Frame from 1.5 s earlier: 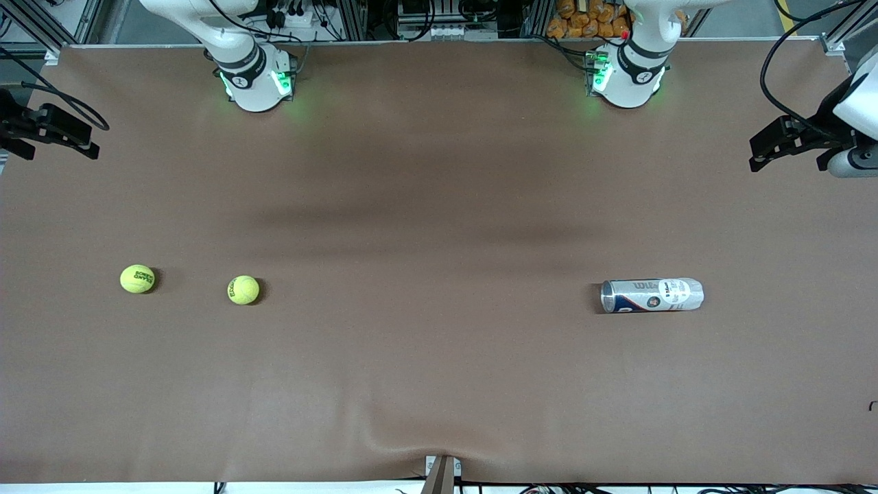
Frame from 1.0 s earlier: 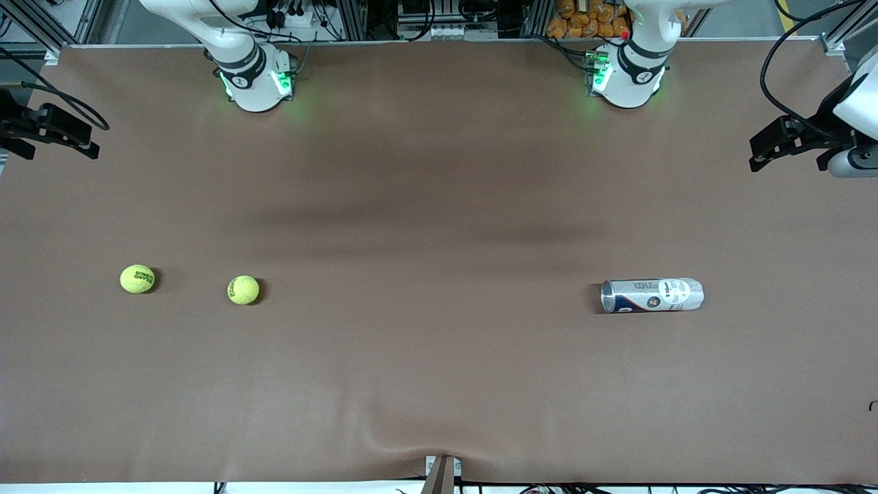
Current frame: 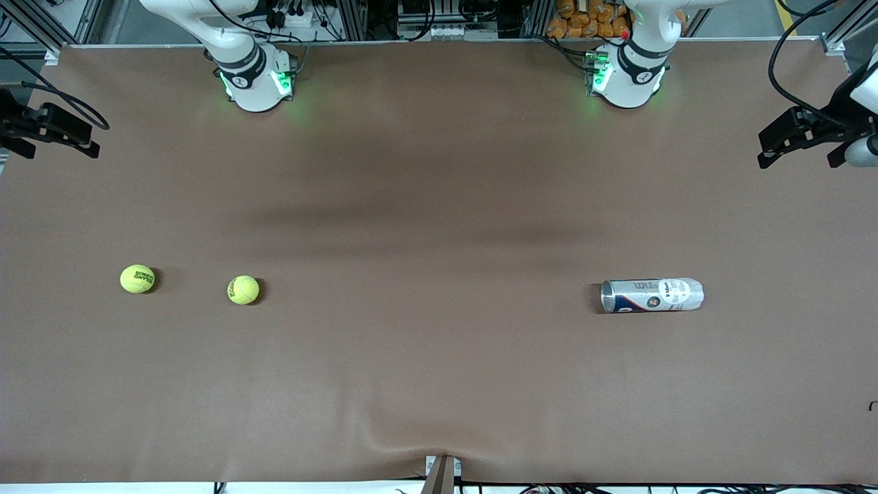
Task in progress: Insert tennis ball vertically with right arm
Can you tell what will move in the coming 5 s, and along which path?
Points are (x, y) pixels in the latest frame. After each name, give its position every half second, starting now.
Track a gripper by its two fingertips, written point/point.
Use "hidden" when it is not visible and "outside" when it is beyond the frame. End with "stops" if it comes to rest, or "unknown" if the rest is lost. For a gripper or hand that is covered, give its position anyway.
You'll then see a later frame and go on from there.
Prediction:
robot's left gripper: (760, 166)/(825, 164) (767, 167)/(831, 164) (770, 182)/(831, 178) (769, 216)/(832, 220) (732, 236)/(789, 250) (701, 249)/(747, 270) (697, 262)/(733, 291) (682, 267)/(710, 301) (677, 273)/(698, 309) (674, 275)/(691, 312) (668, 275)/(683, 310)

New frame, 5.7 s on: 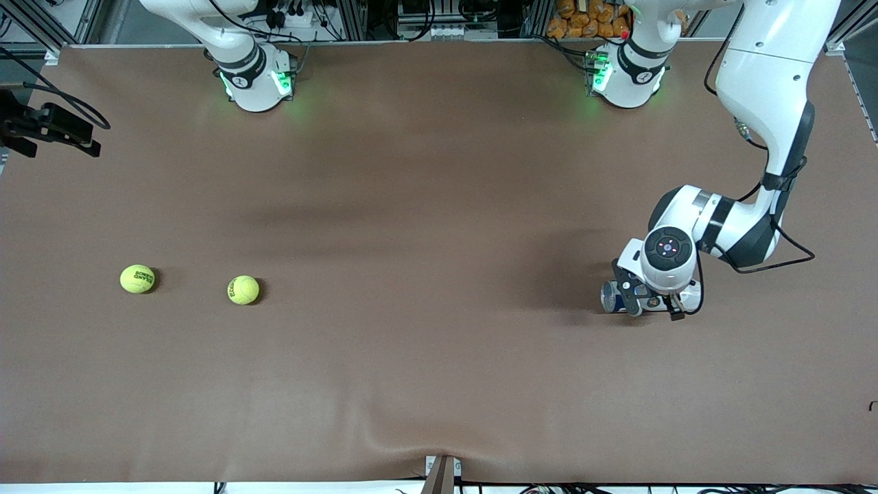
tennis ball can: (652, 295) (652, 295) (652, 295) (652, 295) (652, 295) (652, 296) (652, 298) (649, 300) (638, 302) (594, 304) (549, 306)
robot's left gripper: (660, 273)/(674, 309) (661, 276)/(672, 311) (659, 276)/(669, 311) (661, 278)/(668, 313) (660, 279)/(667, 314) (659, 282)/(666, 312) (659, 284)/(665, 312) (659, 287)/(664, 312) (653, 293)/(658, 319) (623, 306)/(628, 333) (563, 303)/(570, 331)

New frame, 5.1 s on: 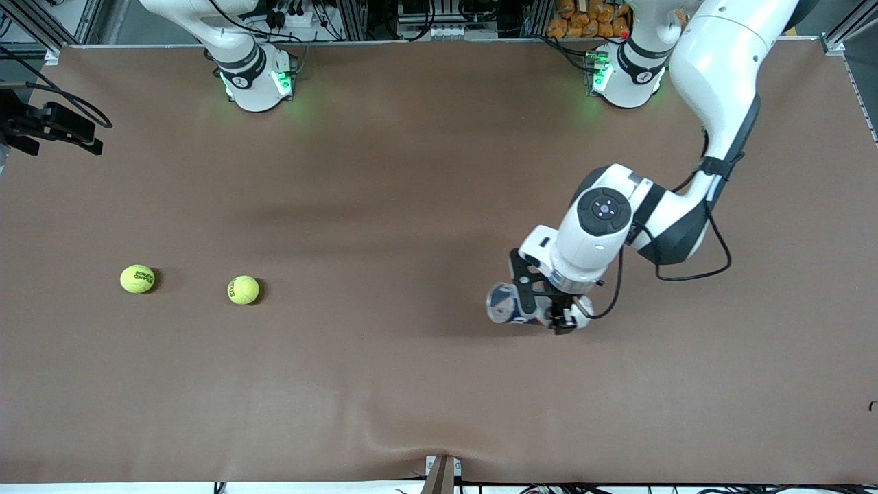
tennis ball can: (539, 306) (472, 302) (416, 297) (396, 285) (392, 278) stops
robot's left gripper: (546, 299)/(553, 327) (462, 303)/(473, 331) (413, 301)/(425, 327) (388, 290)/(401, 314) (385, 283)/(399, 305) stops
robot's right gripper: (40, 150)/(99, 149) (40, 149)/(99, 149) (40, 149)/(99, 148) (40, 149)/(99, 148) (41, 149)/(99, 148) (43, 151)/(101, 150) (90, 202)/(140, 202) (133, 251)/(175, 256) (193, 265)/(231, 272) (212, 276)/(248, 283) (222, 284)/(253, 291)

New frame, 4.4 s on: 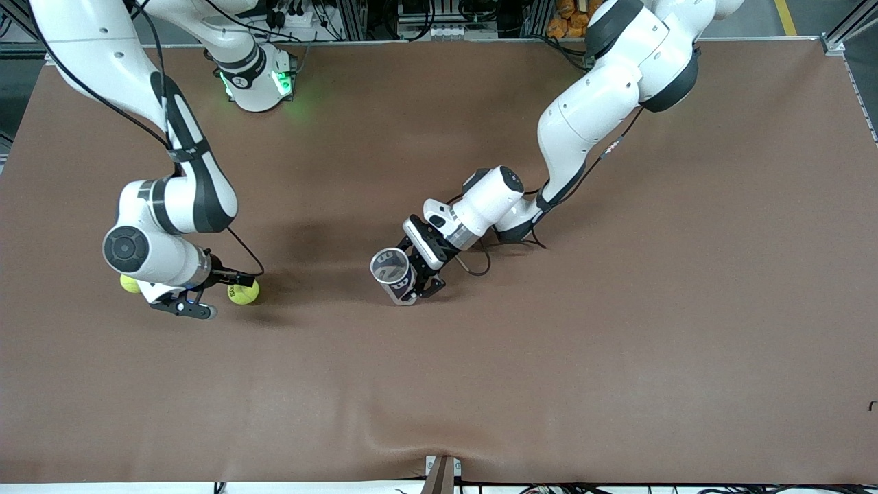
yellow tennis ball: (243, 290) (245, 290) (249, 289) (291, 269) (334, 250) (364, 245) (381, 255) (388, 260) stops
robot's right gripper: (211, 274)/(246, 282) (220, 284)/(254, 291) (236, 286)/(260, 292) (254, 261)/(280, 273) (315, 234)/(338, 253) (356, 233)/(376, 254) (375, 245)/(393, 267) (385, 239)/(411, 270) (326, 233)/(359, 263) (177, 260)/(214, 281) (130, 279)/(166, 294)

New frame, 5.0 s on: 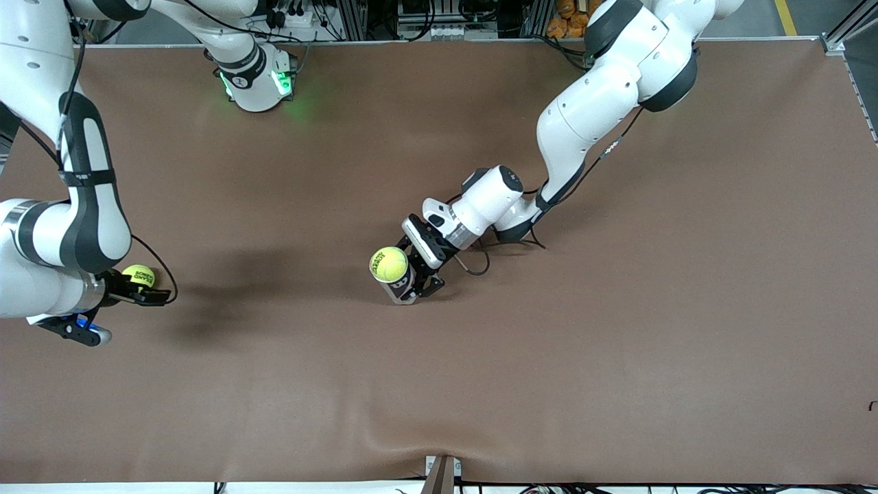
yellow tennis ball: (137, 279) (137, 279) (137, 279) (139, 280) (153, 277) (226, 264) (315, 248) (384, 240) (388, 253) (391, 262) (392, 266)
robot's right gripper: (129, 279)/(165, 294) (103, 276)/(139, 284) (111, 272)/(146, 280) (127, 273)/(150, 278) (139, 270)/(160, 276) (222, 257)/(241, 273) (337, 225)/(355, 247) (382, 226)/(398, 249) (383, 245)/(398, 269) (382, 248)/(399, 278) (373, 245)/(393, 281)

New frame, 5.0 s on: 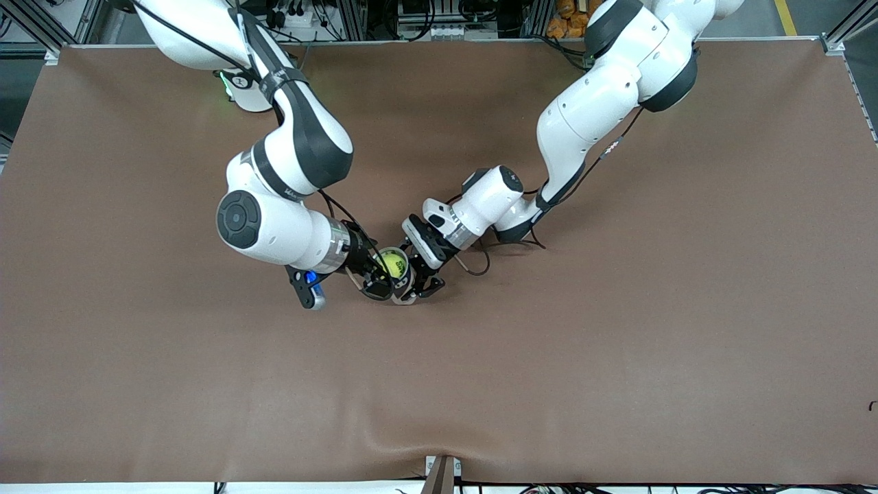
robot's left gripper: (388, 278)/(402, 300) (387, 277)/(402, 300) (390, 269)/(409, 299) (391, 268)/(411, 298) (411, 263)/(430, 292) (434, 257)/(454, 284) (452, 254)/(473, 281) (487, 265)/(510, 293) (523, 261)/(551, 289) (559, 259)/(596, 283) (595, 267)/(640, 283)
robot's right gripper: (374, 246)/(395, 282) (291, 258)/(316, 292) (225, 268)/(260, 293) (143, 257)/(184, 274) (101, 231)/(151, 238) (78, 174)/(132, 178) (67, 161)/(121, 160) (47, 153)/(108, 153) (48, 156)/(107, 156) (48, 156)/(107, 156) (55, 160)/(112, 158)

